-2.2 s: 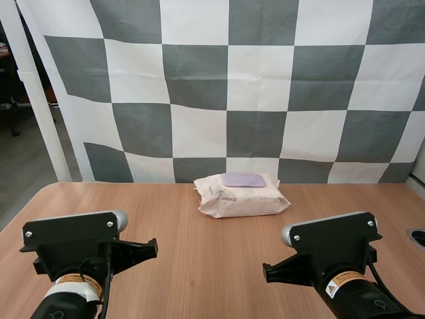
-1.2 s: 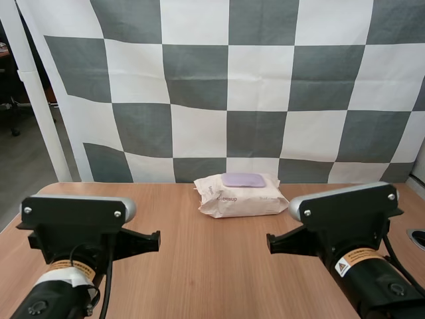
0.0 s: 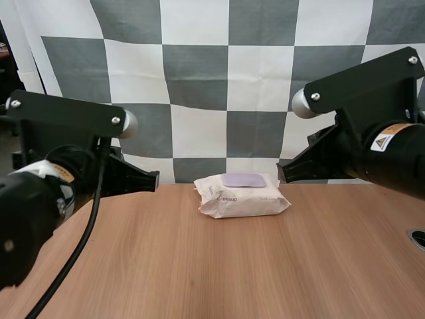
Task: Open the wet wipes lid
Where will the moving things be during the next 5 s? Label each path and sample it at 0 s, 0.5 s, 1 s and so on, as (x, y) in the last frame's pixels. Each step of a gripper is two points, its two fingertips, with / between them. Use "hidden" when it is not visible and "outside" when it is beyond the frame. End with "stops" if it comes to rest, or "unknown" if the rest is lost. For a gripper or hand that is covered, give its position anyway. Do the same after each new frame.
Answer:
robot's left gripper: (117, 155)/(117, 155) (149, 171)/(166, 178) (172, 176)/(200, 191) (192, 182)/(216, 195) (207, 192)/(226, 210) (207, 184)/(225, 203) (213, 190)/(231, 206) (217, 191)/(233, 203) (229, 196)/(231, 198) stops
robot's right gripper: (314, 140)/(314, 140) (300, 159)/(300, 158) (281, 178)/(309, 152) (287, 178)/(312, 149) (287, 176)/(312, 146) (287, 176)/(312, 147) (286, 176)/(311, 146) (286, 176)/(311, 146) (272, 193)/(291, 163) (271, 196)/(274, 165) (260, 189)/(265, 161)

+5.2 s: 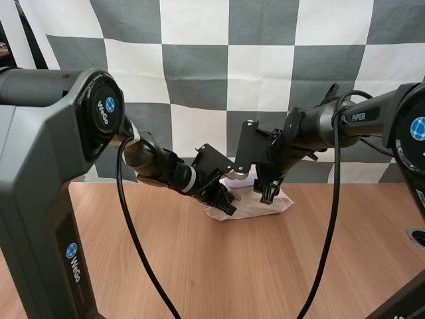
wet wipes pack with purple lid: (246, 197) (238, 198) (236, 200) (237, 201) (238, 202) (238, 201) (236, 200) (237, 202) (238, 203) (239, 205) (243, 206)
robot's left gripper: (229, 200)/(231, 201) (219, 199)/(220, 201) (217, 201)/(218, 203) (219, 203)/(220, 204) (219, 204)/(220, 205) (219, 205)/(220, 206) (218, 205)/(220, 206) (220, 206)/(221, 207) (221, 207)/(222, 208) (222, 208)/(223, 209) (225, 208)/(226, 209)
robot's right gripper: (258, 190)/(263, 162) (255, 192)/(262, 165) (245, 193)/(251, 167) (242, 196)/(249, 170) (241, 196)/(249, 171) (241, 190)/(247, 172) (242, 182)/(242, 181) (238, 171)/(239, 170) (234, 166)/(234, 166) (231, 183)/(231, 183) (236, 159)/(236, 159)

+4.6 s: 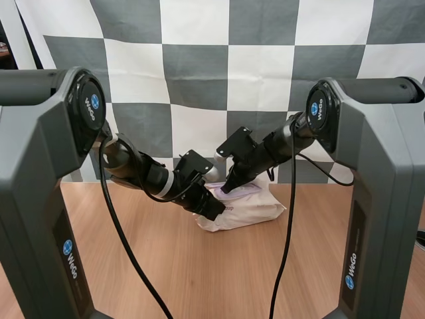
robot's left gripper: (222, 209)/(223, 210) (225, 208)/(226, 209) (223, 193)/(234, 206) (188, 149)/(203, 168) (220, 139)/(224, 144) (209, 156)/(209, 156) (183, 169)/(184, 169) (115, 188)/(115, 188) (78, 199)/(78, 199) (108, 188)/(108, 188) (163, 210)/(163, 210)
robot's right gripper: (230, 184)/(230, 184) (238, 148)/(238, 148) (252, 104)/(252, 104) (277, 59)/(277, 59) outside (327, 37)/(327, 37) (334, 73)/(334, 73) (301, 205)/(301, 205) (296, 224)/(296, 224) stops

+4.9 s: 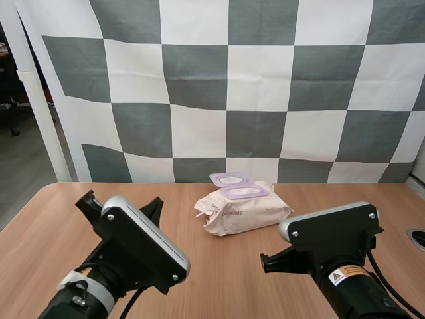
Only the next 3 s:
robot's left gripper: (156, 203)/(156, 203) (156, 222)/(156, 222) (138, 227)/(138, 227) (121, 223)/(121, 223) stops
robot's right gripper: (296, 224)/(296, 224) (293, 237)/(293, 237) stops

